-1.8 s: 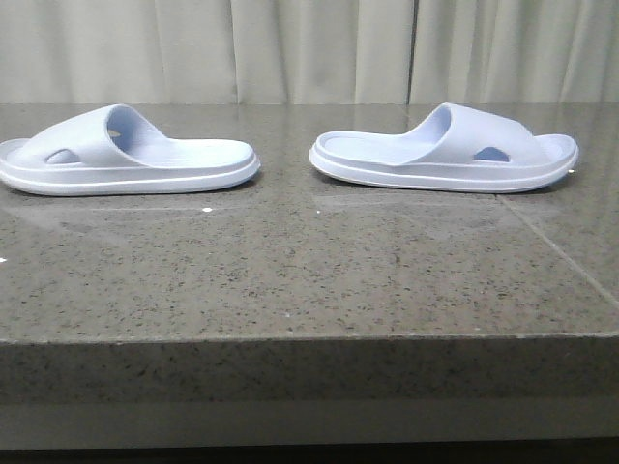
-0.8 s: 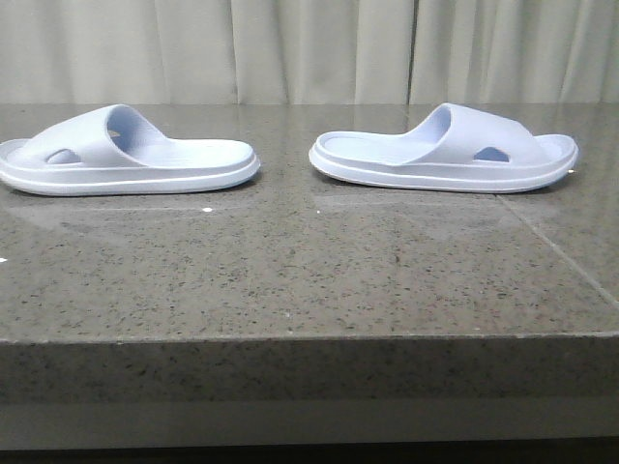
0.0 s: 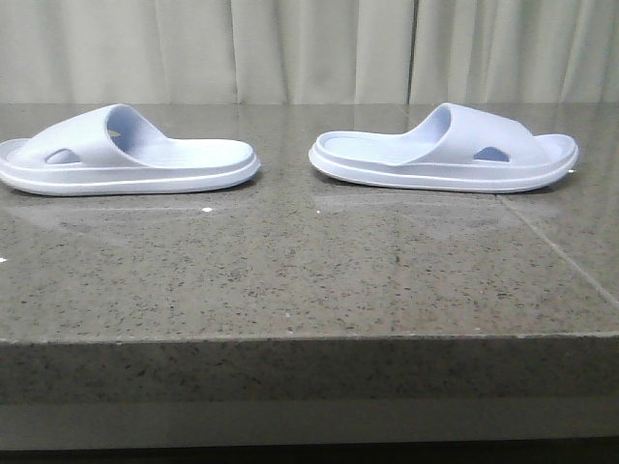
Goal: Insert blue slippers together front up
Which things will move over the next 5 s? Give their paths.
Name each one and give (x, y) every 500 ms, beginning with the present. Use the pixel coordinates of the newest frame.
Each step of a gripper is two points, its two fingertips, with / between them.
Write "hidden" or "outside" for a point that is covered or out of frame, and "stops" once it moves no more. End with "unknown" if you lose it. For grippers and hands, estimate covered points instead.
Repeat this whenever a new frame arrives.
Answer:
pale blue slipper: (126, 160) (126, 160) (126, 160) (126, 160) (126, 160) (126, 160) (126, 160) (126, 160) (126, 160) (126, 160) (142, 160)
left gripper: outside outside outside outside outside outside outside (12, 102)/(0, 141) (25, 126)/(0, 159) (31, 139)/(0, 167) (48, 143)/(17, 169)

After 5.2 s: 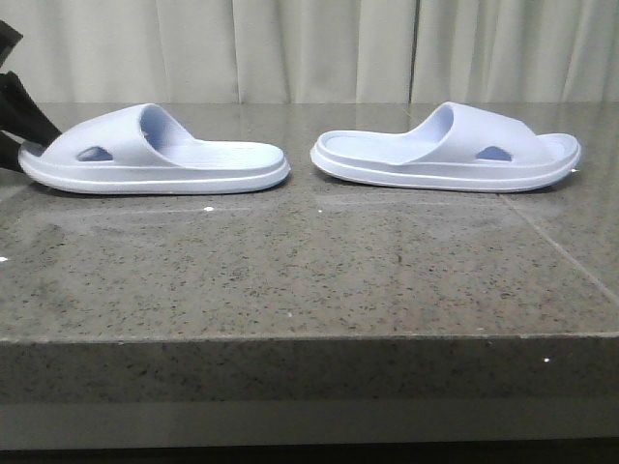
pale blue slipper: (153, 160) (148, 136) (147, 108) (154, 64) (161, 20) (162, 12) stops
pale blue slipper: (449, 155) (449, 155) (449, 155) (449, 155) (449, 155) (449, 155) (449, 155) (449, 155) (448, 154) (447, 152) (437, 146)
left gripper: (58, 144)/(28, 169) (54, 106)/(26, 124) (50, 76)/(25, 89) outside outside outside outside outside outside outside outside
right gripper: outside outside outside outside outside outside outside (559, 134)/(595, 168) (547, 138)/(575, 166) (533, 132)/(563, 159) (524, 121)/(550, 145)

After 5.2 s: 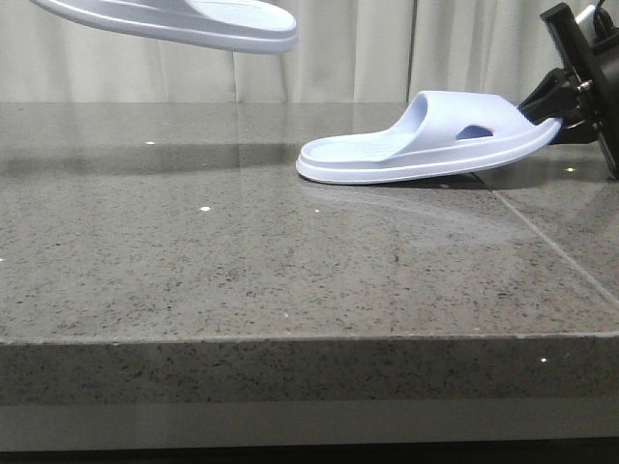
pale blue slipper: (162, 12) (162, 12) (174, 9) (242, 3) (325, 1) (340, 1) (326, 4) (308, 8) (339, 8) (352, 7) (374, 2)
pale blue slipper: (433, 144) (445, 64) (397, 5) hidden hidden hidden hidden hidden hidden hidden hidden
right gripper: (521, 117)/(545, 139) (531, 22)/(558, 44) outside outside outside outside outside outside outside outside outside

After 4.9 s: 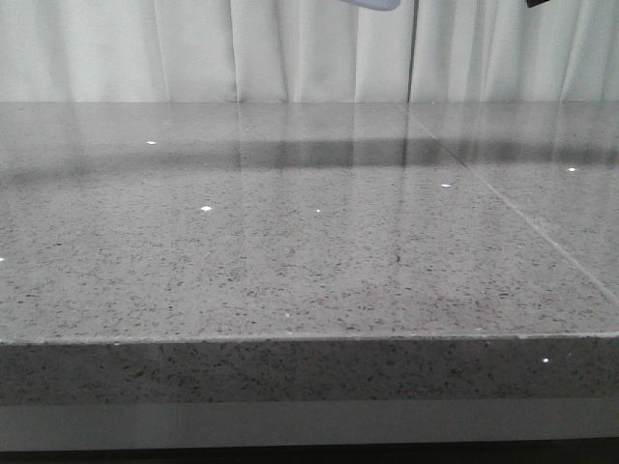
pale blue slipper: (372, 3) (379, 1) (365, 2) (294, 27) (218, 110) (236, 155) (237, 170) stops
pale blue slipper: hidden hidden hidden hidden (317, 105) (328, 124) (325, 128) stops
left gripper: outside outside outside outside (136, 46)/(109, 57) (141, 120)/(113, 130) (136, 148)/(90, 172) (67, 125)/(28, 140) outside outside outside

